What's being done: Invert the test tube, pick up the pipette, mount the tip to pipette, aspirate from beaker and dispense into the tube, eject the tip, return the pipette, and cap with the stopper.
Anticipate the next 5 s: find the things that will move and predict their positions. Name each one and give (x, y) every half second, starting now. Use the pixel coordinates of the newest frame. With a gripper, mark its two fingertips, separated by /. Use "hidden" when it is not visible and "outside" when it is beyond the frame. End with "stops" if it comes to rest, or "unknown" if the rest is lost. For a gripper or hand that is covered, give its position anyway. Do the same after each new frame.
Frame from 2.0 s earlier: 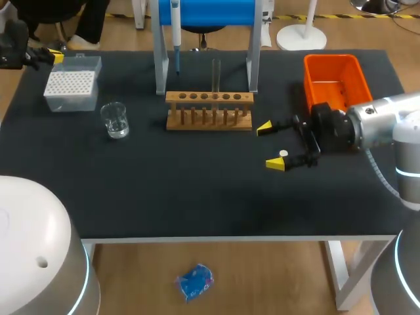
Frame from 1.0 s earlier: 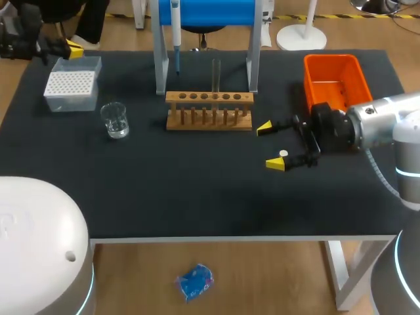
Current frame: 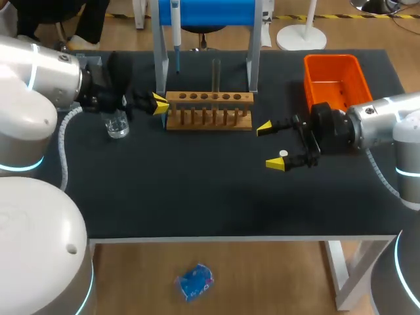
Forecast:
blue translucent pipette tip: (163, 114) (163, 118) (185, 124) (197, 125) (205, 125) (219, 130) (221, 131) (224, 132) (226, 133) (226, 134) (230, 140)
robot's left gripper: (166, 104)/(167, 106) (166, 106)/(167, 108) (190, 115)/(191, 117) (204, 114)/(205, 116) (209, 114)/(210, 117) (223, 119)/(223, 121) (228, 120)/(229, 123) (230, 123)/(231, 125) (229, 123)/(230, 125) (228, 119)/(230, 125) (211, 94)/(220, 119)
robot's right gripper: (263, 163)/(255, 135) (263, 163)/(255, 135) (257, 158)/(250, 130) (239, 153)/(232, 125) (238, 152)/(231, 124) (226, 150)/(219, 123) (220, 150)/(212, 124) (216, 140)/(214, 130) (215, 136)/(214, 133) (215, 136)/(214, 135) (221, 142)/(221, 140)

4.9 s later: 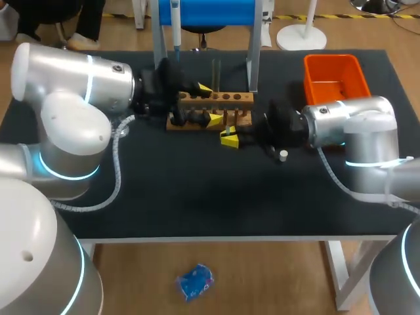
blue translucent pipette tip: (227, 138) (242, 147) (257, 150) stops
robot's left gripper: (213, 95)/(221, 116) (210, 94)/(219, 119) (210, 93)/(219, 119) (202, 87)/(214, 111) (156, 56)/(179, 73) (165, 47)/(192, 61) (161, 45)/(189, 57) (166, 30)/(196, 37) (168, 27)/(199, 33) (170, 28)/(200, 33) (167, 26)/(198, 31)
robot's right gripper: (218, 140)/(217, 138) (232, 149)/(231, 147) (249, 152)/(249, 150) stops

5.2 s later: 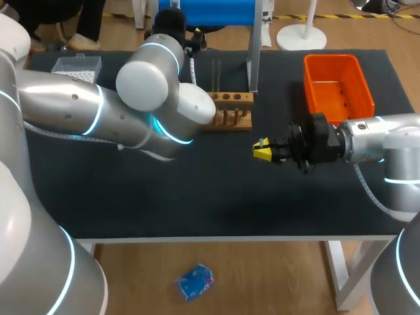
white and blue pipette: (176, 31) (176, 31) (176, 31) (176, 31) hidden hidden hidden (181, 7) (185, 9) (193, 18) (200, 28)
robot's left gripper: (165, 25)/(195, 30) (165, 20)/(191, 24) (165, 18)/(189, 21) (168, 18)/(183, 20) (172, 20)/(180, 21) (173, 12)/(181, 13) (171, 0)/(180, 1) outside outside outside/(200, 3) (206, 18)/(213, 24)

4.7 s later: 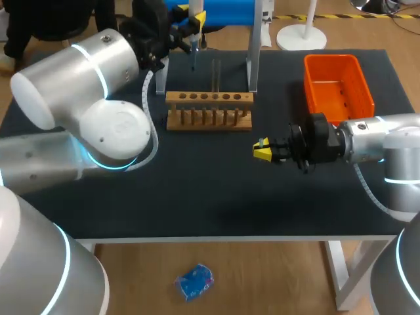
blue translucent pipette tip: (260, 150) (260, 150) (260, 150) (260, 150) (260, 150) (260, 150) (260, 150) (260, 150) (260, 150) (251, 144) (240, 141)
white and blue pipette: (196, 22) (203, 31) (209, 40) (215, 50) (228, 61) (231, 65) (226, 61) stops
robot's left gripper: (196, 8)/(204, 13) (210, 24)/(216, 31) (209, 26)/(213, 34) (220, 43)/(221, 52) (237, 55)/(238, 65) (238, 59)/(239, 68) (233, 54)/(233, 62) (236, 53)/(236, 61) stops
robot's right gripper: (251, 152)/(251, 150) (251, 152)/(251, 150) (251, 152)/(251, 150) (251, 152)/(251, 150) (251, 152)/(251, 150) (251, 152)/(251, 150) (251, 152)/(251, 150) (251, 152)/(251, 150) (251, 152)/(251, 150) (243, 146)/(243, 144) (229, 142)/(228, 140)

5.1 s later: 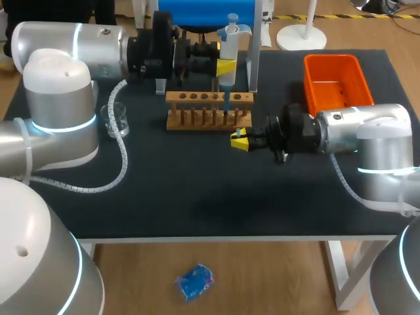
blue translucent pipette tip: (238, 140) (237, 138) (230, 135) (228, 130) (226, 126) (225, 123) (225, 122) (225, 122) (227, 123) (224, 122) (223, 122)
robot's right gripper: (229, 142)/(228, 140) (228, 140)/(228, 138) (220, 135)/(220, 133) (214, 129)/(214, 127) (213, 126)/(213, 124) (215, 122)/(215, 121) (215, 121)/(215, 119) (215, 124)/(215, 122) (216, 123)/(216, 121) (215, 123)/(214, 121) (213, 123)/(213, 121)

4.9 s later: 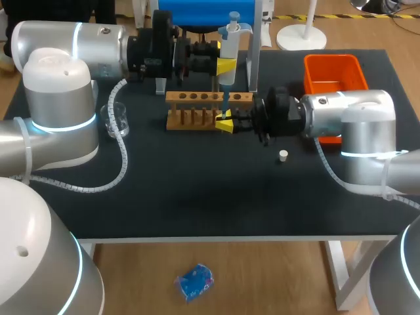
blue translucent pipette tip: (223, 122) (223, 121) (223, 120) (223, 119) (224, 119) (224, 119) (224, 119) (217, 117) (198, 112) (172, 110) (144, 107)
white and blue pipette: (228, 58) (229, 57) (229, 56) (229, 55) (229, 53) (229, 56) (228, 59) (223, 57) (205, 53) (177, 53) (144, 47)
robot's left gripper: (236, 53)/(236, 61) (236, 51)/(237, 59) (236, 51)/(237, 59) (236, 51)/(237, 59) (237, 49)/(237, 57) (237, 49)/(237, 57) (236, 54)/(236, 62) (236, 54)/(236, 62) (201, 43)/(203, 51) (189, 47)/(191, 55) (160, 39)/(163, 46)
robot's right gripper: (213, 123)/(213, 121) (213, 121)/(213, 119) (212, 120)/(212, 118) (212, 120)/(212, 118) (213, 118)/(214, 116) (213, 117)/(213, 115) (221, 134)/(221, 113) (243, 142)/(235, 116) (247, 141)/(238, 115) stops

